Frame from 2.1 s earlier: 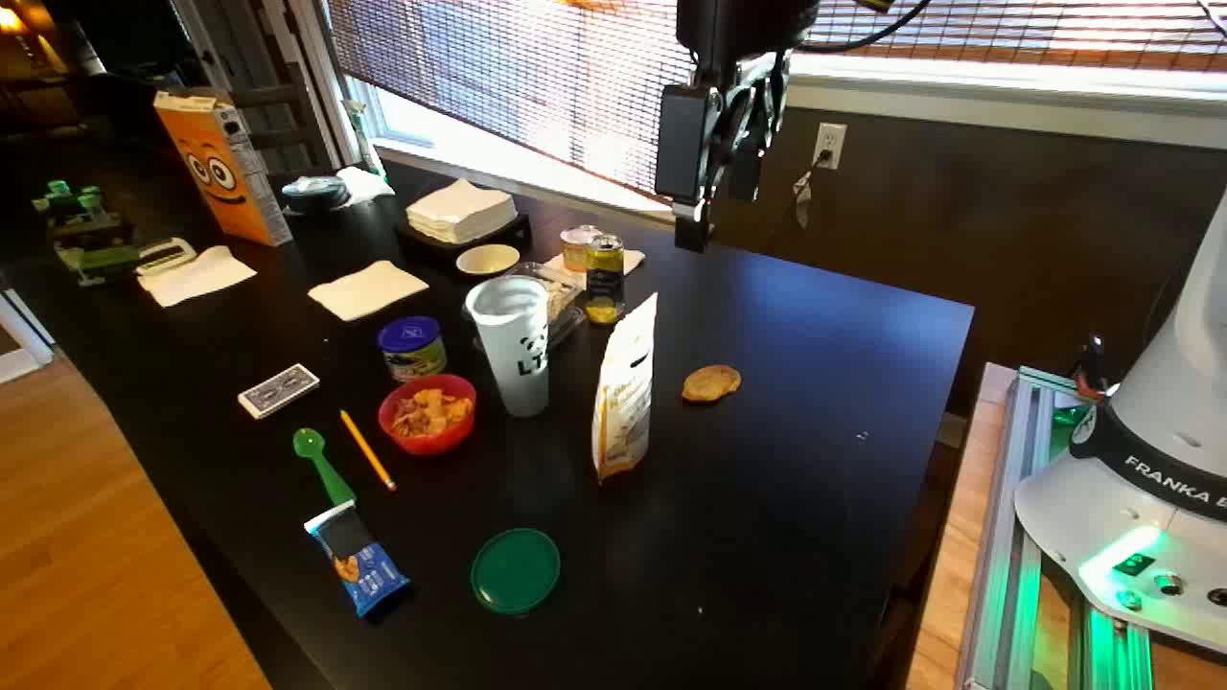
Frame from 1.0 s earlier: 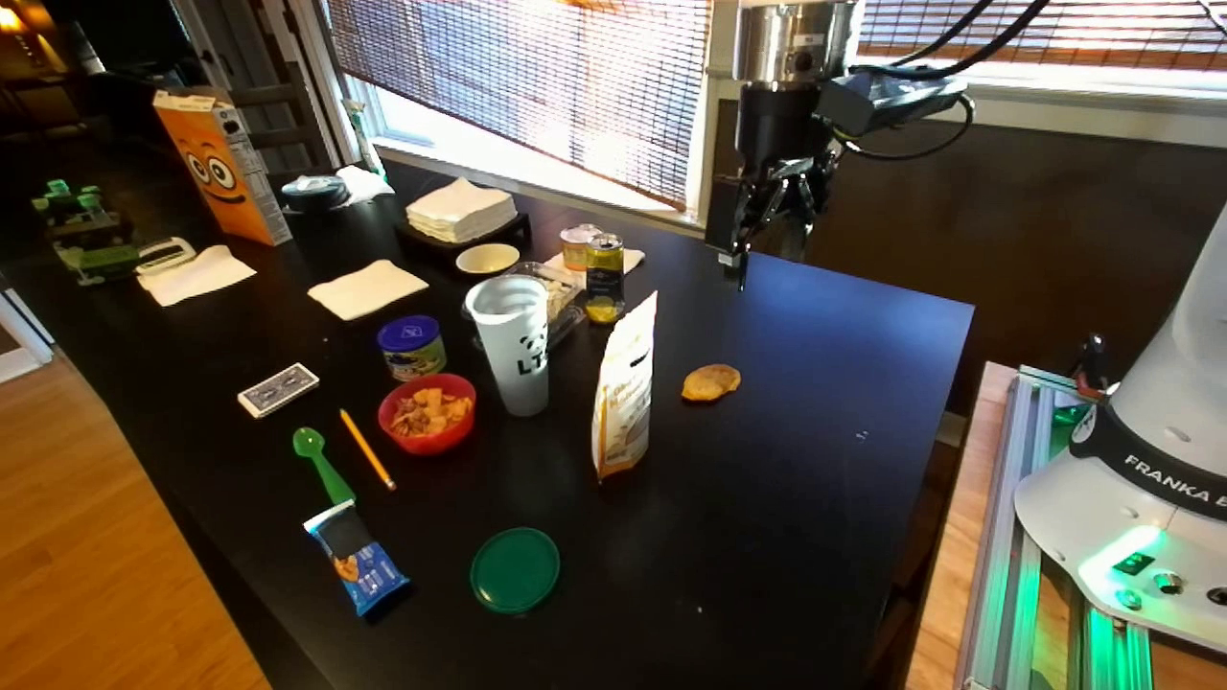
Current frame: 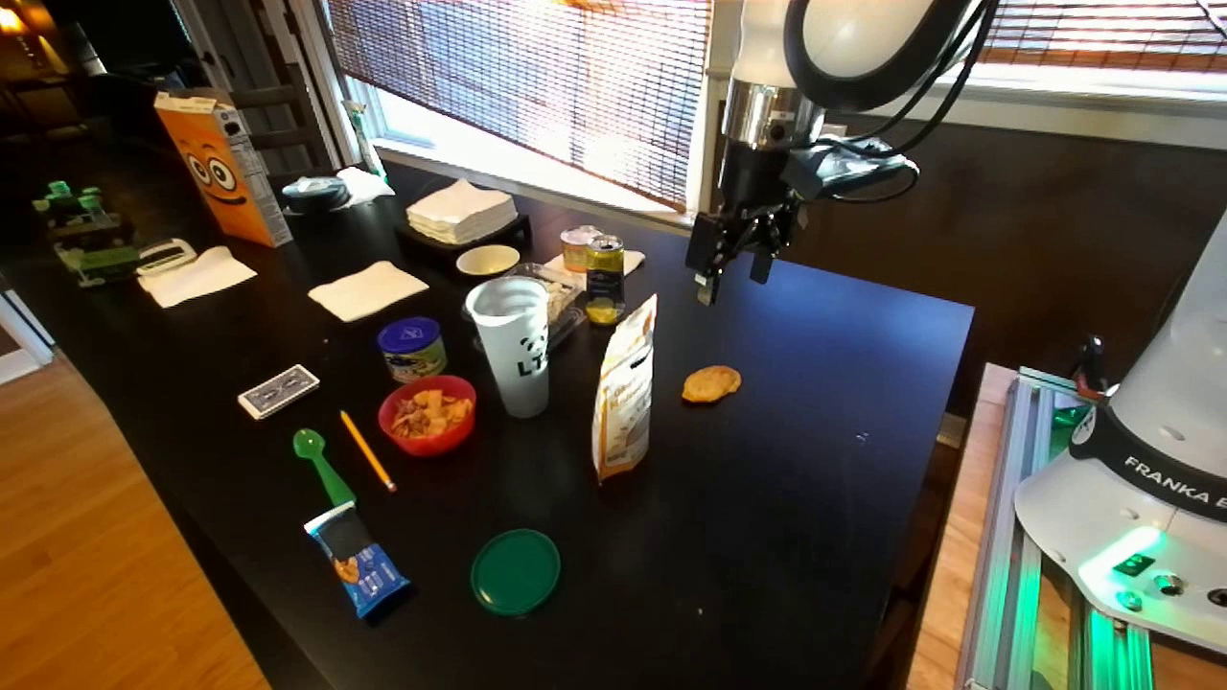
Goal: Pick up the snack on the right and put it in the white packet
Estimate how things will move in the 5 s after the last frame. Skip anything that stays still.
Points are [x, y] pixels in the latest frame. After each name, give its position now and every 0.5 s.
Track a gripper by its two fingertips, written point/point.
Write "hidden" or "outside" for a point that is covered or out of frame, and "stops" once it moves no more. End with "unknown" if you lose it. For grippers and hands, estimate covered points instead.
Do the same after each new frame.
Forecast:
orange dried fruit snack: [711, 383] [711, 383] [711, 383] [711, 383] [711, 383] [711, 383] [711, 383] [710, 379] [709, 365] [713, 338] [710, 299]
gripper: [755, 279]/[707, 299] [749, 311]/[716, 340] [745, 340]/[722, 376] [744, 360]/[721, 390] [735, 362]/[712, 387] [732, 369]/[710, 390] [727, 382]/[713, 393] [720, 389]/[713, 393] [708, 377]/[705, 379] [704, 353]/[702, 356] [723, 290]/[723, 296]

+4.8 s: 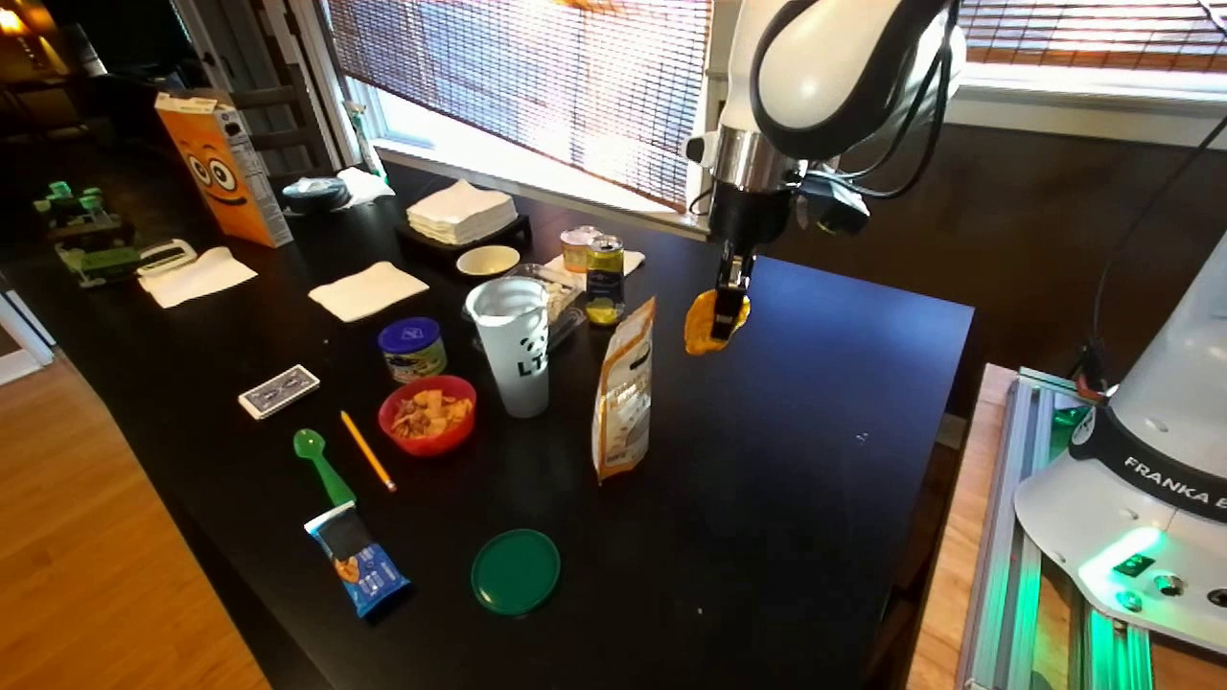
orange dried fruit snack: [715, 322] [703, 266] [688, 220] [656, 246] [630, 272] [627, 284] [630, 300] hidden hidden hidden hidden
gripper: [720, 331]/[720, 335] [728, 239]/[730, 245] [701, 223]/[706, 230] [663, 245]/[671, 251] [634, 273]/[643, 278] [628, 284]/[637, 288] [633, 289]/[642, 293] [618, 277]/[657, 294] [602, 255]/[672, 286] [621, 227]/[676, 263] [676, 188]/[712, 221]

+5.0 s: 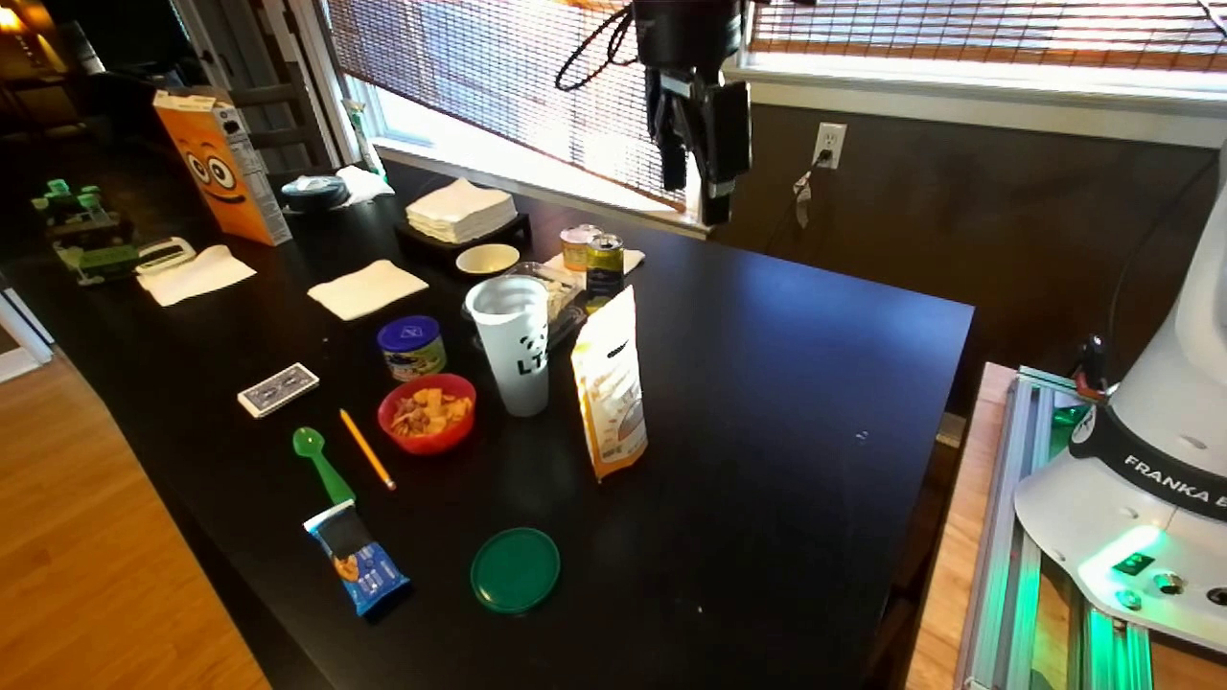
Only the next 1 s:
gripper: [676, 188]/[712, 221] [724, 165]/[734, 186] [718, 154]/[695, 154]

